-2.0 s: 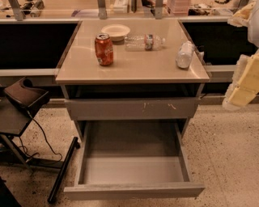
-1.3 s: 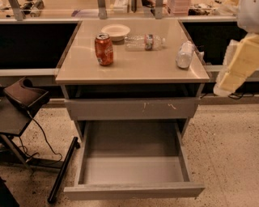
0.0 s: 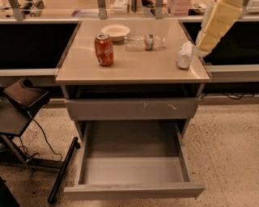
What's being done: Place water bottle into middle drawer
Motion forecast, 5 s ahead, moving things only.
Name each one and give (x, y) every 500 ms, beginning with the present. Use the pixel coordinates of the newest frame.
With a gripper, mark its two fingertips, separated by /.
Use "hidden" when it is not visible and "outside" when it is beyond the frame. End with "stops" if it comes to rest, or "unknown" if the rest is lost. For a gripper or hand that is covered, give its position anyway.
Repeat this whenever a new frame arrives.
robot gripper with yellow fingers: (199, 54)/(196, 0) (178, 41)/(176, 1) (158, 40)/(158, 4) (154, 37)/(154, 8) (151, 39)/(151, 13) (147, 43)/(148, 18) (144, 49)/(146, 25) (143, 49)/(146, 26) (143, 46)/(147, 25) (142, 45)/(146, 25) (140, 42)/(145, 23)

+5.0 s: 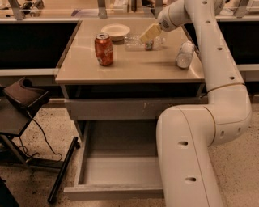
clear water bottle with red label: (144, 42) (144, 42) (144, 42) (144, 42) (144, 43) (142, 43) (135, 42) (137, 29) (131, 18) (126, 24) (114, 22)
robot gripper with yellow fingers: (140, 42)/(145, 23) (138, 47)/(143, 28) (136, 53)/(140, 33) (136, 53)/(140, 34) (136, 54)/(140, 36) (137, 54)/(140, 38) (139, 51)/(142, 42) (141, 38)/(143, 29) (134, 28)/(136, 19) (130, 33)/(133, 24) (119, 32)/(123, 23)

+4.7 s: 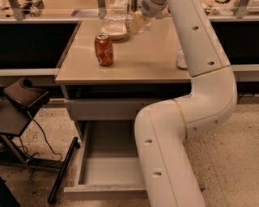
clear water bottle with red label: (126, 24) (108, 22) (95, 21) (89, 24) (91, 28) (93, 29) (95, 23) (97, 42) (100, 70) (102, 74) (110, 87)
robot gripper with yellow fingers: (130, 33)/(133, 24) (114, 32)/(118, 23) (102, 32)/(107, 23) (97, 34)/(102, 25) (100, 38)/(105, 29) (102, 38)/(108, 30) (103, 32)/(110, 26) (104, 50)/(111, 44) (108, 75)/(115, 70) (109, 79)/(116, 74) (117, 93)/(123, 87)

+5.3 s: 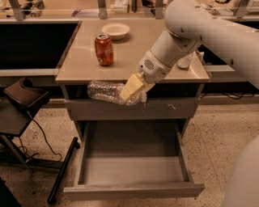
clear water bottle with red label: (117, 93) (118, 101) (119, 109) (119, 115) (120, 124) (121, 127) (122, 130) (119, 143) (118, 152) (120, 156) (122, 159)
robot gripper with yellow fingers: (121, 100)/(128, 94) (122, 109)/(128, 102) (122, 117)/(129, 110) (122, 124)/(128, 117) (122, 133)/(128, 125) (123, 136)/(128, 129) (123, 139)/(129, 132) (120, 153)/(126, 145) (118, 160)/(123, 152) (119, 164)/(124, 157) (121, 166)/(126, 159)

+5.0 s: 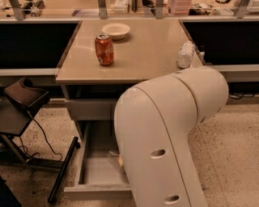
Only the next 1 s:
robot gripper with yellow fingers: (121, 166)/(126, 159) (122, 168)/(127, 157) (125, 172)/(129, 152)

